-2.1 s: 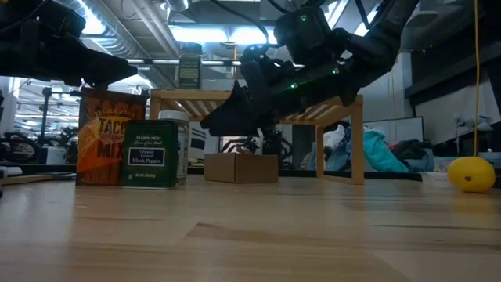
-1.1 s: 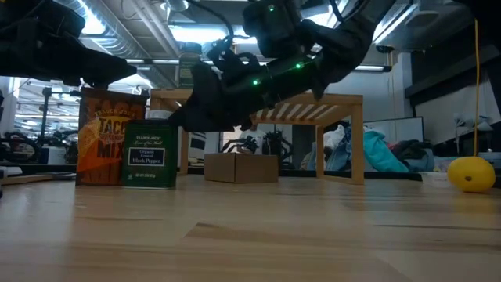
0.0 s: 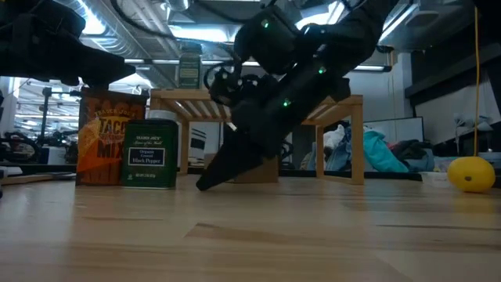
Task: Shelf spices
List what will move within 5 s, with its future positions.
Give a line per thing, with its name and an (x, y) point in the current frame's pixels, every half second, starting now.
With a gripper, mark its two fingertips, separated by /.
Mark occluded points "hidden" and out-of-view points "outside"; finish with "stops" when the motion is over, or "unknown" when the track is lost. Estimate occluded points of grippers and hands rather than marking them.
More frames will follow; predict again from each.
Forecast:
green black pepper tin: (149, 154) (149, 154) (149, 154) (149, 154) (146, 144) (139, 119) (166, 55) (211, 47) (222, 68) stops
robot's right gripper: (200, 187)/(205, 185) (178, 156)/(190, 152) (163, 132)/(177, 134) (157, 127)/(172, 130) (152, 146)/(168, 147) (143, 115)/(150, 118) (169, 36)/(176, 40) (212, 37)/(216, 40) (223, 60)/(226, 63) (224, 63)/(227, 66) (225, 66)/(230, 71)

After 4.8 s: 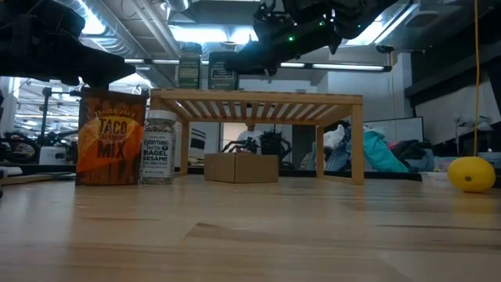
orange taco mix packet: (111, 138) (111, 138) (111, 138) (111, 138) (111, 138) (111, 138) (111, 138) (111, 138) (111, 138) (106, 136) (114, 70)
robot's right gripper: (225, 66)/(230, 72) (222, 57)/(227, 63) (220, 43)/(225, 50) (211, 22)/(214, 32) (196, 42)/(199, 49) (163, 89)/(171, 90) (127, 86)/(137, 88) (133, 102)/(143, 102) (138, 106)/(139, 106) (132, 100)/(132, 100) (144, 39)/(144, 39)

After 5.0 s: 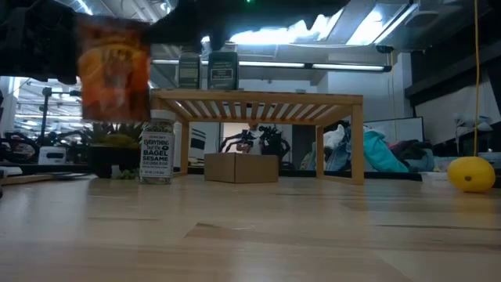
orange taco mix packet: (114, 70) (193, 33) (218, 44) (243, 56) (262, 66) (259, 69) (256, 73) (265, 63) (271, 59) (268, 62) (267, 58)
robot's right gripper: (144, 39)/(144, 39) (208, 6)/(208, 6) outside (276, 40)/(276, 40) (266, 40)/(266, 40) (266, 35)/(266, 35) (266, 49)/(266, 49) (267, 60)/(267, 60) (274, 34)/(274, 34) (279, 55)/(279, 55) (280, 39)/(280, 39)

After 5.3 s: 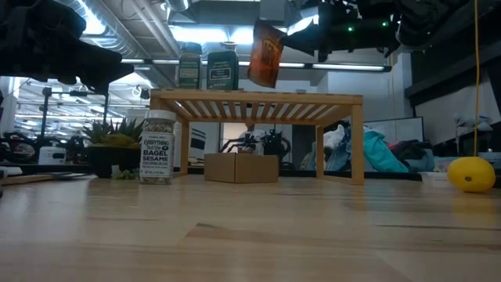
orange taco mix packet: (266, 55) (261, 65) stops
bagel seasoning jar with white lid: (158, 147) (158, 147) (158, 147) (158, 147) (158, 147) (158, 147) (158, 147) (158, 147) (160, 147) (164, 147) (170, 146)
robot's left gripper: (133, 71)/(122, 62) (133, 71)/(122, 62) (133, 71)/(122, 62) (133, 71)/(122, 62) (133, 71)/(122, 62) (133, 71)/(122, 63) (132, 74)/(121, 64) (132, 125)/(123, 120) (142, 130)/(136, 126) (150, 137)/(145, 134) (164, 143)/(159, 141)
robot's right gripper: (280, 40)/(280, 40) (276, 53)/(276, 53) (275, 53)/(275, 53) (275, 54)/(276, 54) (274, 52)/(277, 57) (281, 39)/(282, 46) (277, 45)/(277, 53) (255, 102)/(258, 104) (223, 125)/(229, 125) (193, 141)/(201, 141) (192, 141)/(200, 141)

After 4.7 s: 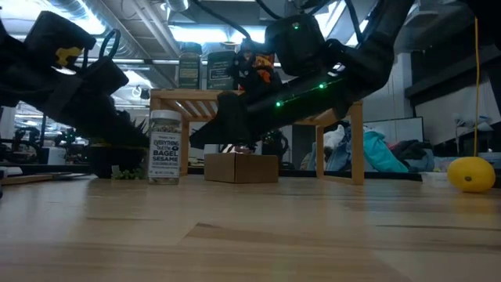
bagel seasoning jar with white lid: (165, 147) (174, 145) (182, 142) (186, 143) (189, 144) (192, 146) (194, 151) (205, 171) stops
robot's left gripper: (153, 140)/(147, 137) (174, 147)/(169, 146) (180, 150)/(174, 150) (181, 149)/(174, 149) (184, 137)/(178, 137) (186, 128)/(181, 129) (173, 150)/(168, 152) (171, 148)/(166, 151) (181, 131)/(176, 133) (177, 133)/(176, 133) (173, 134)/(173, 134)
robot's right gripper: (192, 140)/(200, 140) (190, 140)/(198, 141) (187, 139)/(196, 140) (186, 141)/(200, 143) (191, 156)/(204, 158) (190, 155)/(204, 157) (190, 155)/(204, 157) (189, 152)/(203, 154) (198, 151)/(211, 151) (228, 161)/(235, 158) (231, 157)/(236, 154)

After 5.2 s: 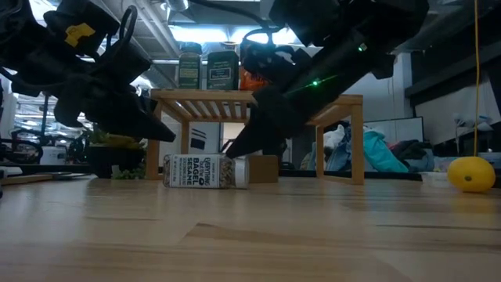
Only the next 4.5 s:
bagel seasoning jar with white lid: (206, 171) (217, 172) (235, 172) stops
robot's left gripper: (173, 135)/(173, 135) (180, 150)/(180, 150) (201, 136)/(201, 136) (199, 143)/(199, 143) (207, 129)/(207, 129) (204, 144)/(204, 144) (201, 160)/(201, 160) (193, 172)/(193, 172) stops
robot's right gripper: (229, 155)/(234, 152) (220, 144)/(226, 142) (221, 144)/(226, 142) (219, 143)/(225, 141) (214, 134)/(220, 133) (211, 129)/(216, 128) (210, 128)/(216, 127) (232, 100)/(237, 99) (278, 138)/(283, 133) (290, 156)/(292, 154)

